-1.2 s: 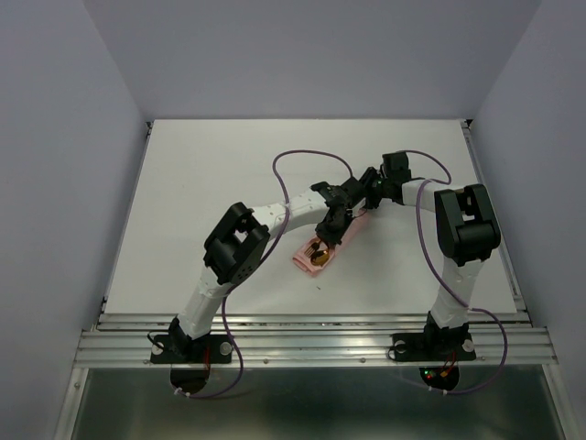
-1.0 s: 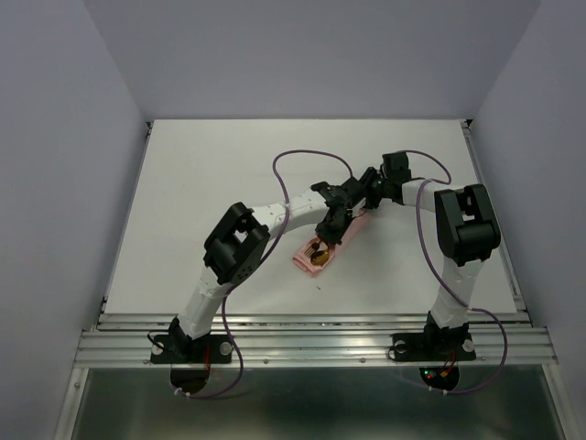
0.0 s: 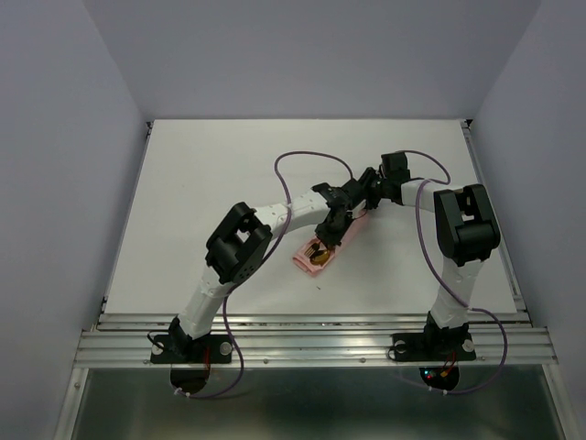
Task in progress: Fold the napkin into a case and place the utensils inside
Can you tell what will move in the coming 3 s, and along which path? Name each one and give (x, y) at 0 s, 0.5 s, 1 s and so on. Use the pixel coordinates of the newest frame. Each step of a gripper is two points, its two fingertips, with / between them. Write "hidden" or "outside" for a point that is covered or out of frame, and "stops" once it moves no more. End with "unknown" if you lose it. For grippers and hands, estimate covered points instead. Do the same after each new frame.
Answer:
robot's left gripper: (330, 247)/(330, 248) (331, 246)/(332, 246) (331, 244)/(332, 244) (330, 242)/(334, 244) (327, 240)/(333, 244) (323, 229)/(330, 233) (313, 200)/(322, 203)
robot's right gripper: (343, 197)/(348, 202) (343, 197)/(348, 203) (343, 197)/(348, 203) (343, 197)/(348, 203) (343, 197)/(348, 203) (346, 195)/(354, 202) (399, 172)/(421, 189)

